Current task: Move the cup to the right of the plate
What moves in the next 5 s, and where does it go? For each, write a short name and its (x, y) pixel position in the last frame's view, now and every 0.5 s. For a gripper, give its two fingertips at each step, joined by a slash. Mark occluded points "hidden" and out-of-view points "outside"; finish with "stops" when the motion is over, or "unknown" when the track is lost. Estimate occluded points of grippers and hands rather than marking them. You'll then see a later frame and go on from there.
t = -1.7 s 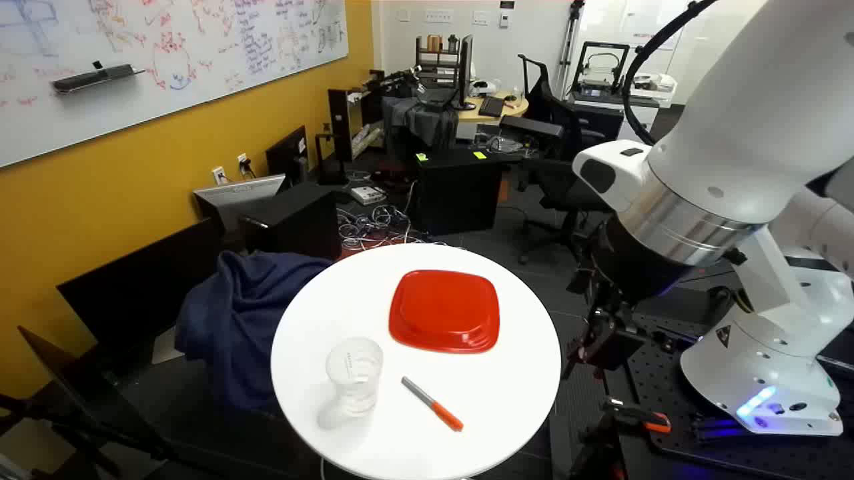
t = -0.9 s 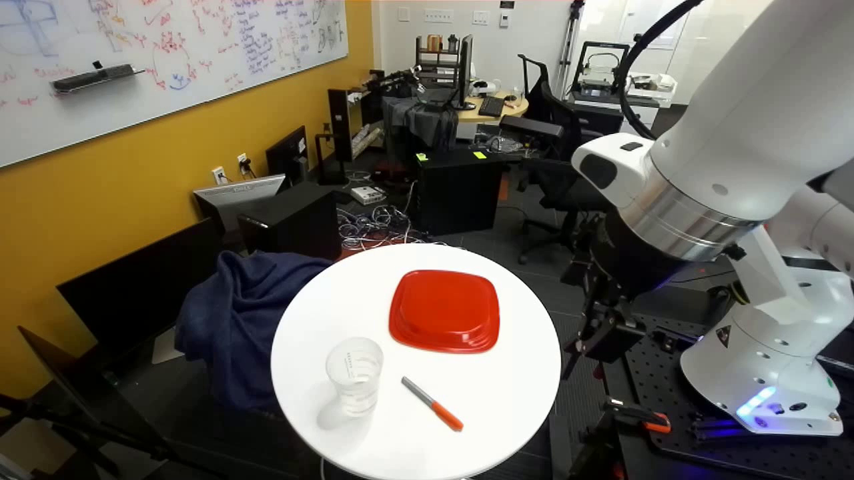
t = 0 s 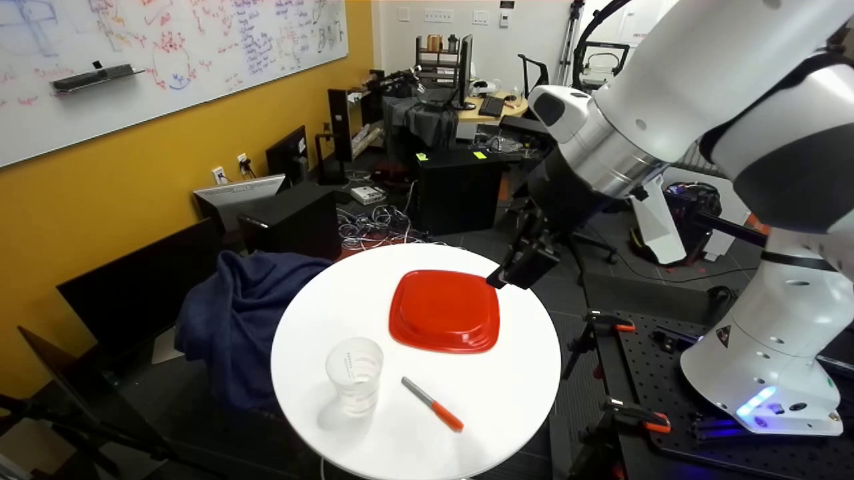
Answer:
gripper: (497, 232)/(493, 282) (469, 239)/(463, 284) (446, 259)/(443, 304) (422, 262)/(421, 307) (423, 263)/(422, 309) (409, 245)/(403, 287) (384, 265)/(376, 304) (373, 307)/(363, 346) (358, 304)/(345, 342) (358, 312)/(344, 349) (371, 320)/(356, 356)

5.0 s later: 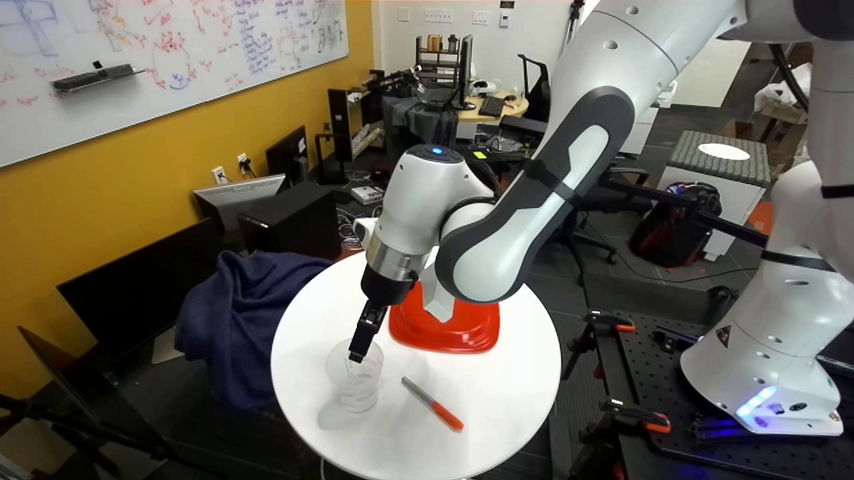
clear plastic cup: (355, 376) (355, 376) (355, 376) (353, 374) (346, 370) (343, 355) (344, 321) (361, 291) (373, 273) (382, 254) (396, 235)
gripper: (371, 320)/(356, 356) (377, 318)/(361, 352) (368, 330)/(356, 358) (359, 346)/(355, 353) (354, 350)/(353, 351) (348, 335)/(347, 337) (351, 302)/(350, 303) (370, 275)/(369, 276) (384, 258)/(383, 259) (391, 240)/(390, 241) (406, 224)/(405, 224)

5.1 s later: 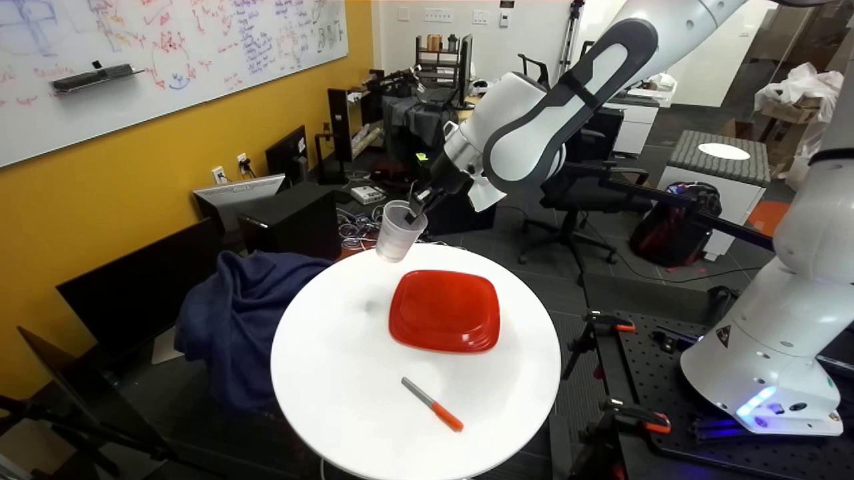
clear plastic cup: (400, 231) (409, 225) (417, 219) (424, 216) (422, 222) (420, 229) (419, 234) (419, 237) stops
gripper: (410, 220)/(409, 220) (422, 208)/(421, 208) (430, 208)/(429, 209) (437, 205)/(436, 206) (439, 206)/(438, 207) (432, 217)/(430, 217) (432, 226)/(431, 226) (433, 225)/(432, 226) (432, 230)/(430, 230) (438, 225)/(422, 230) (442, 223)/(418, 230)

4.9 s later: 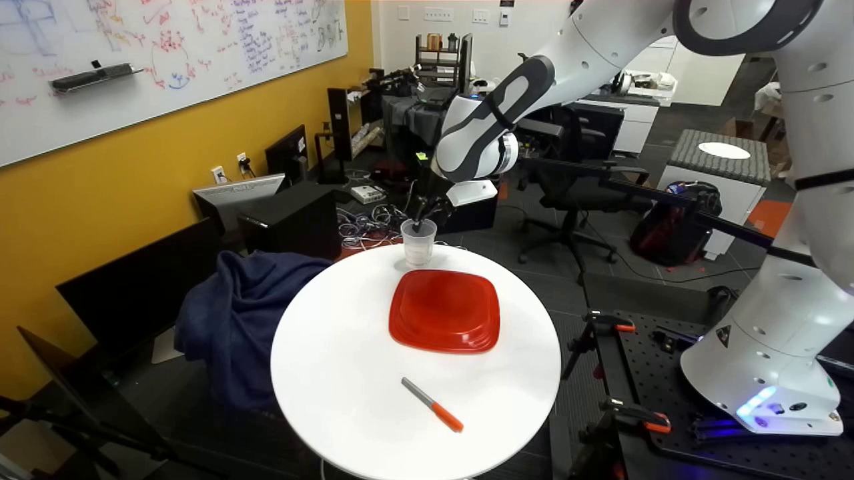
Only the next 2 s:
gripper: (441, 223)/(418, 230) (452, 217)/(427, 224) (449, 204)/(423, 214) (431, 198)/(407, 212) (406, 206)/(385, 225)

